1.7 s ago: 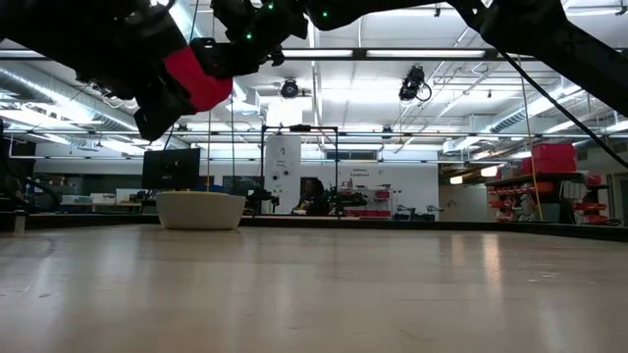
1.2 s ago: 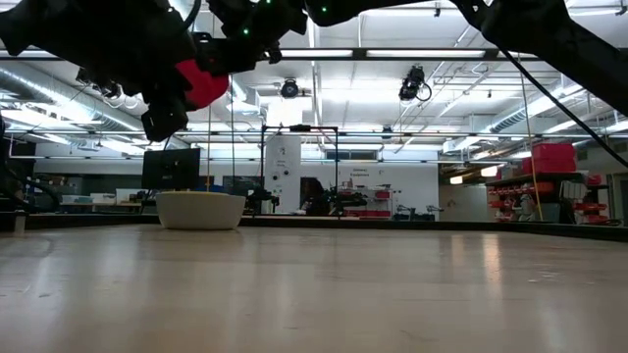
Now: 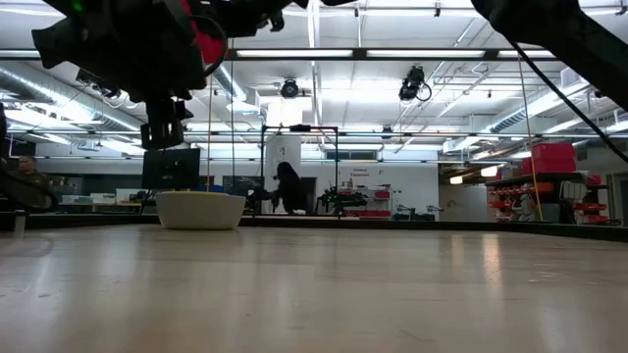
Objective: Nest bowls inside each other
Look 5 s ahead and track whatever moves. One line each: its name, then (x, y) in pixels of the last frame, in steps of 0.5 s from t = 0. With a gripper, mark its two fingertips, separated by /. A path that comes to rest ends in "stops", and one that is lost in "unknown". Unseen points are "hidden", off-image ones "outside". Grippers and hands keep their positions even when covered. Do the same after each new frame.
red bowl: (192, 29) (223, 93) (244, 142) (226, 130) (191, 97) (221, 131) (222, 132) (220, 130) (214, 128) (204, 137) (221, 138)
robot's left gripper: (190, 97)/(192, 114) (191, 99)/(192, 110) (178, 96)/(182, 114) (171, 86)/(178, 100) (205, 75)/(211, 74) (204, 66)/(208, 58) (203, 104)/(207, 100) (207, 115)/(209, 116) (210, 115)/(210, 115) (202, 120)/(202, 120) (214, 131)/(214, 131)
robot's right gripper: (211, 35)/(212, 35) (239, 61)/(240, 61) (260, 148)/(260, 148) (254, 132)/(254, 132) (212, 104)/(213, 104) (237, 130)/(237, 129) (238, 130)/(238, 130) (237, 130)/(238, 130) (231, 122)/(238, 121) (251, 67)/(271, 64) (318, 36)/(331, 34)

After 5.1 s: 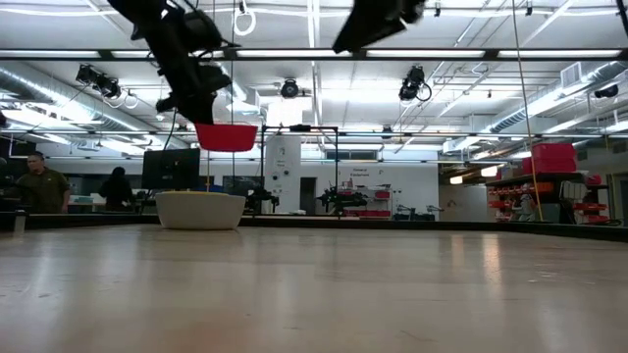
red bowl: (226, 137) (201, 181) (192, 199) stops
robot's left gripper: (213, 133)/(213, 133) (182, 175)/(182, 175) (179, 200)/(182, 199) (182, 176)/(196, 174) (216, 43)/(216, 28) (127, 57)/(103, 31) (139, 88)/(119, 72) (143, 98)/(126, 85) (143, 100)/(127, 87) (141, 103)/(124, 91) (157, 92)/(151, 87)
robot's right gripper: (334, 51)/(346, 49) (379, 75)/(389, 77) (386, 61)/(395, 67) (386, 61)/(395, 68) (405, 51)/(405, 58) outside outside/(586, 17) outside outside (567, 60)/(537, 69) (496, 96)/(483, 101)

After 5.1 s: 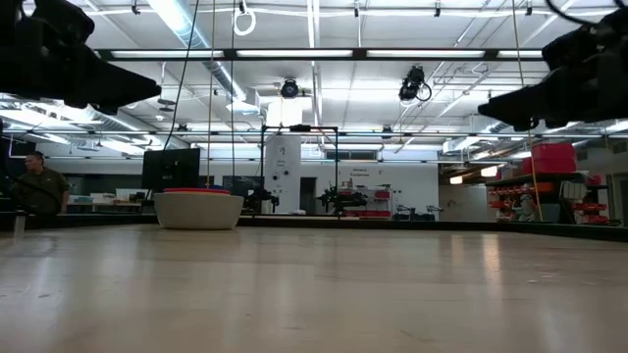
robot's left gripper: (160, 93)/(155, 88) (101, 76)/(76, 68) (25, 31)/outside (129, 103)/(111, 98) (136, 71)/(119, 63) (126, 67)/(108, 59) (128, 73)/(111, 65) (132, 70)/(116, 61) (133, 33)/(115, 22) (140, 48)/(124, 36) (146, 68)/(131, 57)
robot's right gripper: (490, 104)/(478, 110) (493, 123)/(476, 131) (492, 120)/(476, 130) (490, 121)/(475, 130) (495, 92)/(476, 103) (476, 134)/(470, 142) (474, 143)/(472, 151) stops

